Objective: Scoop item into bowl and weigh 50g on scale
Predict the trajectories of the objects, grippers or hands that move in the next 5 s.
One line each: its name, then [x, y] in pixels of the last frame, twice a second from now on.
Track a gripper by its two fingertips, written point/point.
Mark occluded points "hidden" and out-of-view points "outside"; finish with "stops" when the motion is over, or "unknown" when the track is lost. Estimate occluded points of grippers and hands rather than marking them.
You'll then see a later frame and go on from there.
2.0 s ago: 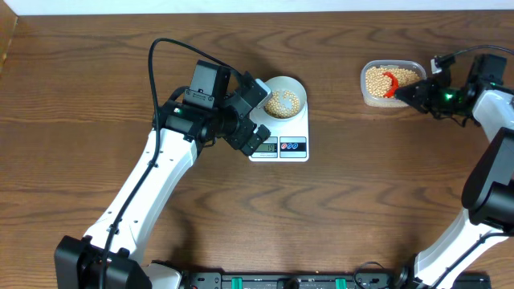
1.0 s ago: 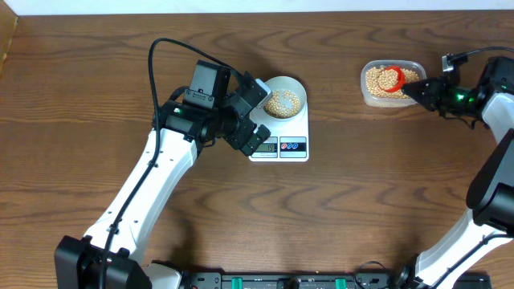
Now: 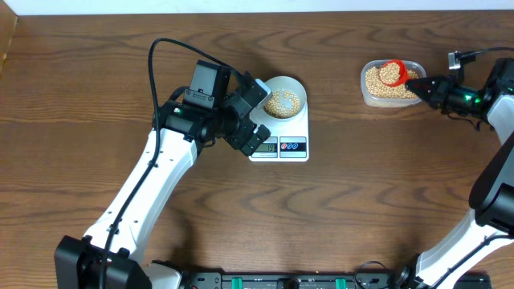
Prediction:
red measuring scoop: [399, 76] [398, 74] [383, 64] [355, 59] [326, 64] [306, 71] [303, 74] [300, 78] [298, 81] stops
robot's right gripper: [408, 83]/[408, 83] [408, 80]/[408, 80] [392, 71]/[392, 71] [364, 66]/[364, 66] [336, 71]/[336, 71] [315, 76]/[315, 76] [313, 80]/[313, 80] [315, 83]/[315, 83] [307, 87]/[307, 87] stops

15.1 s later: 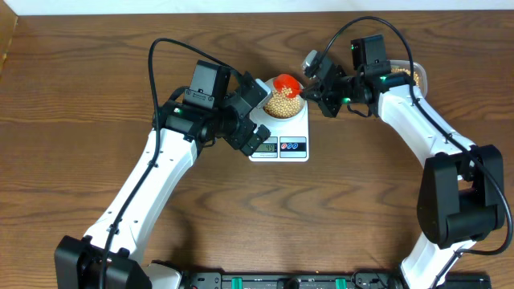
red measuring scoop: [292, 88] [292, 88] [293, 88] [293, 86] [315, 81] [353, 74] [390, 66] [409, 62] [416, 59] [409, 67] [407, 71]
robot's right gripper: [302, 94]/[302, 94] [303, 93]/[303, 93] [304, 92]/[304, 92] [304, 91]/[304, 91] [311, 83]/[311, 83] [368, 67]/[368, 67] [407, 70]/[407, 70] [418, 74]/[418, 74] [419, 66]/[419, 66] [412, 73]/[412, 73] [405, 74]/[405, 74]

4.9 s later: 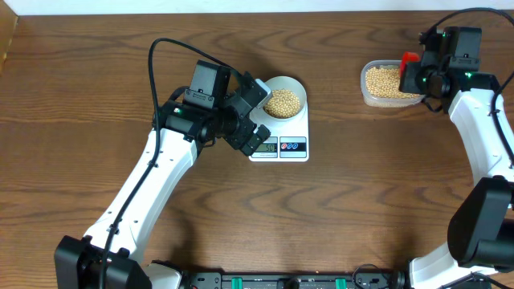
red measuring scoop: [409, 69] [400, 79] [390, 91] stops
robot's right gripper: [408, 74]/[408, 74] [400, 78]/[400, 78] [388, 90]/[388, 90] [383, 86]/[391, 96] [383, 73]/[408, 99] [381, 78]/[412, 98] [387, 82]/[427, 90] [401, 95]/[448, 95] stops

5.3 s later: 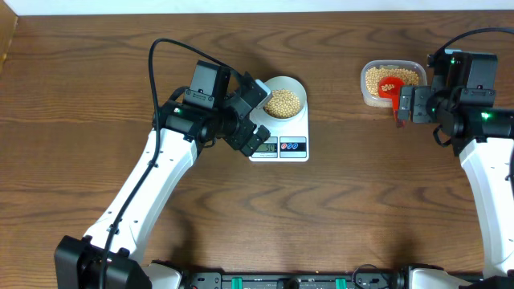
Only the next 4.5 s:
robot's left gripper: [241, 109]/[268, 136] [242, 102]/[270, 128] [226, 112]/[261, 130] [185, 112]/[226, 122] [151, 133]/[194, 136] [140, 149]/[182, 149] [142, 162]/[182, 157] [140, 166]/[181, 160] stops

